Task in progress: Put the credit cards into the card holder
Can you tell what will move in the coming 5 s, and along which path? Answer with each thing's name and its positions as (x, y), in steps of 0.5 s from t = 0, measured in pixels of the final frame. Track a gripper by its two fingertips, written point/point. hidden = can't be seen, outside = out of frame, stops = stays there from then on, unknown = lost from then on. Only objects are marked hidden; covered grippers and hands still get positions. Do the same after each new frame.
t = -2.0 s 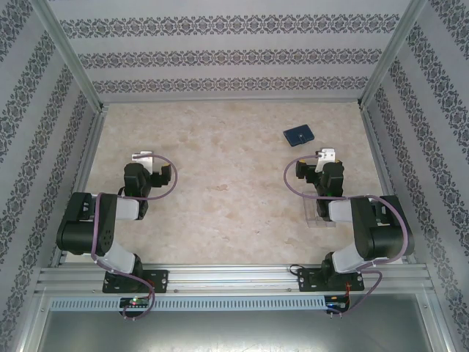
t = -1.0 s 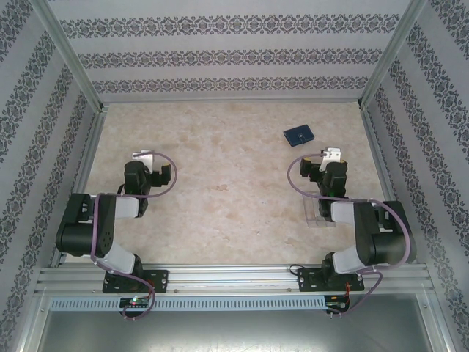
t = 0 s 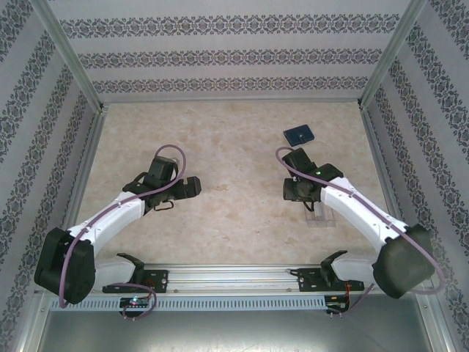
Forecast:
dark blue card holder: (299, 135) (299, 135) (299, 135) (299, 135) (299, 135) (299, 135) (299, 136) (298, 140) (296, 144) (294, 152) (290, 162)
clear plastic card stand: (319, 209) (319, 209) (317, 210) (295, 199) (252, 187) (248, 185) stops
robot's left gripper: (173, 190)/(197, 186) (175, 191)/(199, 190) (176, 192)/(199, 190) (174, 187)/(198, 185) (170, 190)/(195, 187) (181, 192)/(204, 188) (180, 193)/(204, 189) (171, 195)/(195, 191) (173, 198)/(197, 194) (178, 201)/(202, 199) (181, 202)/(205, 201)
robot's right gripper: (290, 192)/(302, 193) (295, 204)/(306, 204) (298, 207)/(304, 207) (281, 196)/(282, 196) (229, 180)/(237, 180) (243, 168)/(256, 170) (296, 134)/(307, 137) (298, 135)/(306, 135) (295, 141)/(302, 141) (290, 156)/(296, 156) (285, 168)/(294, 167)

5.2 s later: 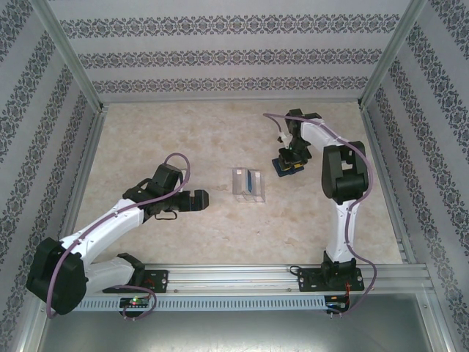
dark blue card holder: (288, 166) (287, 168) (283, 184) (279, 203) (250, 214) (214, 218) (216, 218) (216, 218) (216, 218) (220, 218) (227, 219)
robot's left gripper: (183, 202)/(206, 201) (183, 202)/(206, 201) (189, 200)/(211, 199) (195, 200)/(217, 198) (195, 211)/(213, 207) (181, 204)/(198, 194) (191, 214)/(208, 209) (206, 212)/(216, 210) (206, 211)/(217, 209) (207, 210)/(217, 208) (209, 207)/(219, 204)
robot's right gripper: (286, 169)/(293, 167) (287, 170)/(290, 169) (285, 163)/(288, 162) (286, 191)/(287, 191) (245, 211)/(246, 210) (226, 207)/(227, 205) (256, 212)/(265, 211) (241, 215)/(252, 218) (213, 214)/(226, 219) (217, 218)/(229, 222) (229, 221)/(238, 222)

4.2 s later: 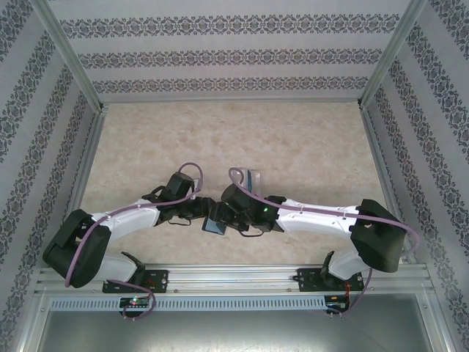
dark blue card holder: (216, 218) (223, 219) (229, 219) (236, 220) (231, 220) (226, 219) (224, 219) (224, 219) (220, 219) stops
robot's left gripper: (205, 212)/(216, 210) (209, 208)/(219, 205) (206, 205)/(218, 202) (205, 214)/(216, 211) (209, 212)/(222, 210) (211, 211)/(216, 210) (212, 210)/(212, 210) (212, 210)/(212, 210) (200, 211)/(213, 210) (190, 211)/(205, 210) (191, 210)/(207, 208)
robot's right gripper: (214, 215)/(227, 220) (220, 219)/(232, 221) (240, 223)/(243, 224) (242, 227)/(243, 227) (235, 222)/(235, 222) (232, 222)/(237, 222) (240, 211)/(248, 211) (230, 223)/(239, 224) (232, 222)/(239, 224) (236, 216)/(244, 216) (241, 174)/(254, 175)

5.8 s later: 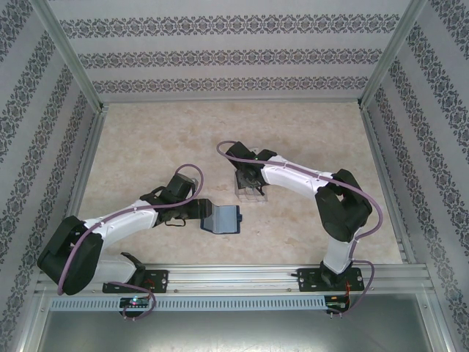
dark blue card holder: (221, 219) (220, 219) (220, 219) (218, 219) (216, 219) stops
clear plastic card stand: (251, 184) (259, 183) (268, 183) stops
gold credit card with black stripe: hidden hidden hidden hidden (228, 215) (223, 217) (217, 220) (216, 221) (216, 219) stops
robot's left gripper: (192, 210)/(209, 210) (192, 211)/(209, 211) (192, 212)/(209, 211) (196, 213)/(207, 212) (200, 214)/(205, 213) (200, 214)/(204, 213) (190, 213)/(202, 210) (191, 215)/(192, 214) stops
robot's right gripper: (246, 180)/(263, 178) (256, 179)/(268, 176) (265, 174)/(266, 174) (260, 172)/(260, 172) (233, 210)/(233, 210) (220, 216)/(220, 216) (220, 217)/(220, 217) (220, 218)/(220, 218) (218, 215)/(218, 215) (216, 214)/(216, 214) (221, 214)/(221, 214)

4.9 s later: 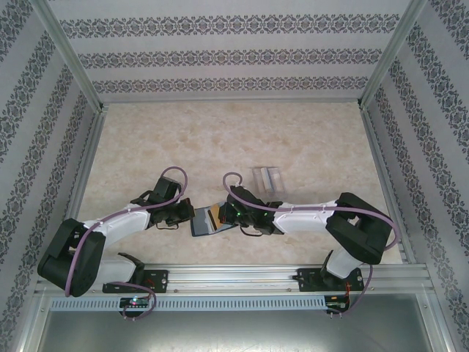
gold credit card with black stripe: (218, 216) (215, 218) (210, 219) (209, 219) (210, 218) (204, 219) (205, 220) (201, 222) stops
robot's right gripper: (221, 213)/(221, 214) (220, 217)/(220, 217) (215, 217)/(215, 217) (214, 217)/(214, 217) (216, 216)/(216, 216) (209, 219)/(209, 219) (208, 220)/(210, 220) (203, 222)/(207, 222) (200, 223)/(206, 223) (205, 219)/(215, 218) (214, 221)/(226, 221)

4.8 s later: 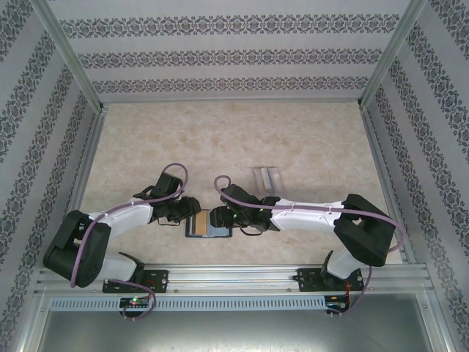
robot's right gripper: (213, 219)/(225, 219) (217, 224)/(228, 224) (217, 224)/(227, 225) (220, 222)/(229, 222) (220, 224)/(227, 224) (220, 220)/(227, 221) (220, 223)/(228, 224) (219, 222)/(226, 223) (219, 224)/(227, 224) (213, 225)/(222, 225) (207, 223)/(216, 223)

